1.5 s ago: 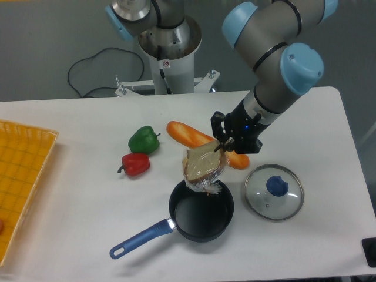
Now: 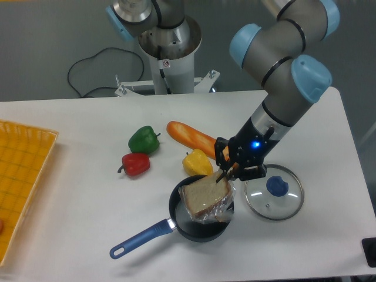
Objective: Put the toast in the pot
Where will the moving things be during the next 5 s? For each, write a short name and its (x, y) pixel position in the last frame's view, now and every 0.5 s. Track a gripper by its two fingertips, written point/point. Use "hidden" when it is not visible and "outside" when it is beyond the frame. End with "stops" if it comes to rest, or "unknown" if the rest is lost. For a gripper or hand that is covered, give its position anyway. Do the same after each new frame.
plastic-wrapped toast slice: (206, 199) (206, 207) (207, 211) (203, 210) (201, 210) (200, 211) (199, 211) (199, 211) (197, 212) (205, 208) (204, 213)
gripper: (223, 185)/(219, 182) (222, 193)/(219, 191) (223, 198)/(219, 195) (219, 197)/(215, 195) (215, 199)/(212, 196) (216, 200)/(213, 197) (214, 199)/(211, 196) (214, 200)/(210, 197) (214, 203)/(207, 197) (223, 206)/(204, 191) (239, 208)/(211, 186)

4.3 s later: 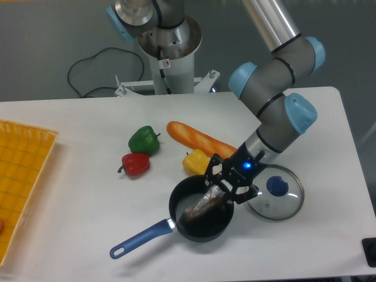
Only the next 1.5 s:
plastic-wrapped toast slice: (206, 205) (205, 212) stops
gripper: (221, 206)/(205, 192) (227, 206)/(206, 189) (257, 200)/(226, 179) (262, 191)/(231, 171)

